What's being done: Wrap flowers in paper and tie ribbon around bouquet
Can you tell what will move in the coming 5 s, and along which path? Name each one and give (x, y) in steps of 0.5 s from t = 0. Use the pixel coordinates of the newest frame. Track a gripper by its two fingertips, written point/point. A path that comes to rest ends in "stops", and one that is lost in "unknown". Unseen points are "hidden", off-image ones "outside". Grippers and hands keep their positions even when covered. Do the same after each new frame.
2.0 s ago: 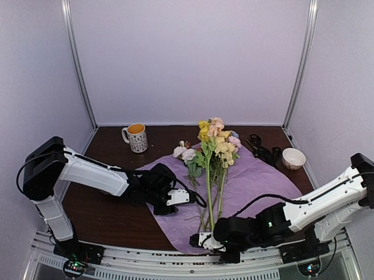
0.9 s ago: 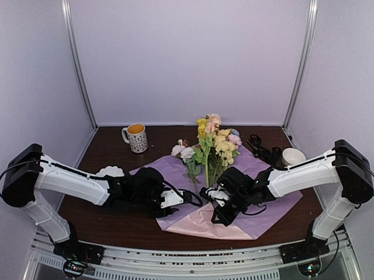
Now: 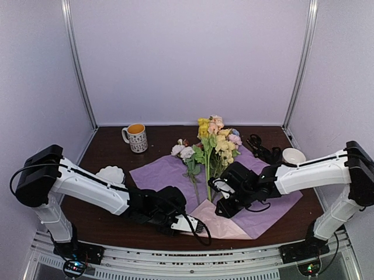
robot's left gripper: (185, 219)/(182, 229) (185, 220)/(182, 228) (185, 220)/(182, 228) (185, 220)/(182, 228) (184, 220)/(182, 228) (186, 215)/(185, 221) (185, 230)/(185, 231) (177, 232)/(177, 233) (183, 220)/(183, 223) (194, 226)/(193, 229) (185, 229)/(184, 231)
robot's right gripper: (217, 213)/(221, 210) (224, 228)/(225, 227) (242, 236)/(242, 236) (233, 226)/(233, 226) (210, 233)/(210, 233) stops

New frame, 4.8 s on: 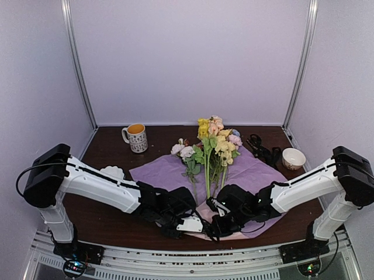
robot's left gripper: (185, 228)/(185, 231) (178, 229)/(178, 231) (160, 202)/(165, 206) (144, 225)/(155, 225) (150, 222)/(161, 221) (161, 225)/(172, 223) (167, 229)/(178, 227) (168, 236)/(179, 231) (163, 234)/(174, 228) (166, 232)/(172, 228) (166, 231)/(176, 224)
robot's right gripper: (209, 235)/(209, 235) (213, 237)/(213, 237) (212, 239)/(212, 239) (211, 241)/(211, 241) (210, 242)/(211, 241) (206, 232)/(206, 232) (205, 227)/(205, 227) (201, 224)/(201, 224) (201, 224)/(201, 224) (197, 228)/(198, 228) (190, 227)/(190, 227)

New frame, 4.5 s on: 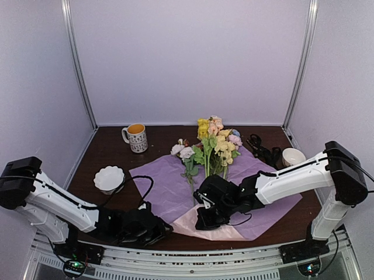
purple and pink wrapping paper: (219, 189) (219, 189) (219, 189) (219, 189) (228, 189) (233, 191) stops
robot's left gripper: (166, 232)/(172, 228) (167, 231)/(177, 224) (169, 228)/(171, 226) (168, 226)/(168, 226) (189, 214)/(189, 214) (200, 226)/(200, 226) (201, 231)/(201, 231) (202, 231)/(202, 231) (202, 230)/(202, 230) (215, 221)/(218, 227) (227, 232)/(227, 237)
robot's right gripper: (197, 228)/(197, 228) (190, 227)/(190, 227) (190, 228)/(191, 228) (192, 227)/(192, 227) (191, 224)/(191, 224) (197, 215)/(197, 215) (215, 184)/(220, 189) (204, 190)/(215, 195) (202, 200)/(202, 200) stops

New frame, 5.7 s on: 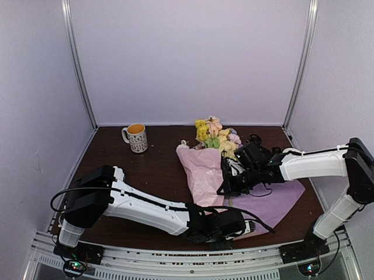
robot's left gripper: (227, 233)/(228, 237) (226, 232)/(228, 238) (224, 217)/(226, 225) (221, 228)/(223, 234) (222, 229)/(224, 235) (222, 230)/(224, 235) (223, 229)/(224, 235) (222, 227)/(223, 234) (224, 229)/(225, 234) (225, 231)/(226, 237) (223, 234)/(224, 240)
robot's right gripper: (218, 193)/(218, 193) (225, 197)/(225, 197) (225, 200)/(225, 200) (223, 197)/(226, 197) (228, 199)/(234, 201) (225, 209)/(230, 209) (228, 210)/(228, 210) (232, 210)/(232, 210) (236, 212)/(236, 212) (239, 215)/(239, 215) (238, 217)/(238, 217)

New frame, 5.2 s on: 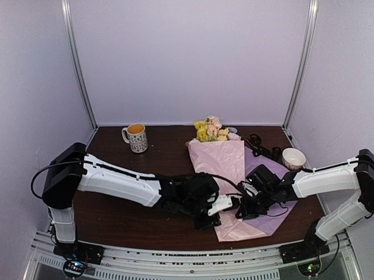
purple and pink wrapping paper: (244, 189) (243, 189) (243, 189) (243, 189) (243, 189) (243, 189) (244, 189) (244, 189) (244, 189) (242, 188) (234, 185)
bunch of flowers: (219, 163) (218, 163) (217, 163) (217, 163) (217, 163) (218, 163) (218, 163) (218, 163) (218, 163) (215, 163) (207, 162)
robot's left gripper: (218, 219)/(219, 224) (220, 192)/(223, 197) (217, 197)/(220, 202) (217, 198)/(220, 202) (217, 198)/(220, 202) (217, 198)/(220, 203) (221, 198)/(224, 205) (236, 215)/(237, 222) (236, 215)/(236, 223) (234, 216)/(235, 223) (224, 211)/(225, 218)
robot's right gripper: (238, 217)/(238, 217) (236, 216)/(238, 216) (238, 195)/(249, 198) (230, 186)/(238, 189) (231, 191)/(238, 194) (236, 198)/(236, 198) (239, 199)/(239, 199) (239, 198)/(241, 199) (236, 187)/(246, 190) (230, 183)/(239, 186) (208, 177)/(216, 181)

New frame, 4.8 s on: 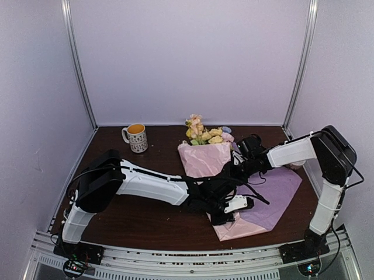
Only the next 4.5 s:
purple and pink wrapping paper: (239, 187) (229, 183) (229, 183) (229, 183) (228, 183) (221, 181) (211, 182) (208, 185) (202, 185) (202, 185)
bunch of flowers: (212, 163) (201, 162) (201, 162) (201, 162) (201, 162) (201, 162) (201, 162) (200, 162) (197, 161) (196, 161)
robot's left gripper: (230, 214)/(231, 222) (223, 210)/(224, 217) (223, 210)/(224, 217) (223, 210)/(224, 217) (223, 210)/(224, 217) (223, 210)/(224, 217) (223, 210)/(224, 217) (222, 210)/(223, 217) (202, 208)/(204, 218) (185, 194)/(189, 202)
robot's right gripper: (218, 179)/(225, 182) (213, 177)/(221, 181) (283, 177)/(294, 185) (284, 176)/(291, 184) (282, 176)/(282, 176) (253, 152)/(253, 152) (199, 157)/(199, 157) (188, 172)/(188, 172) (191, 182)/(191, 182) (192, 183)/(192, 183)

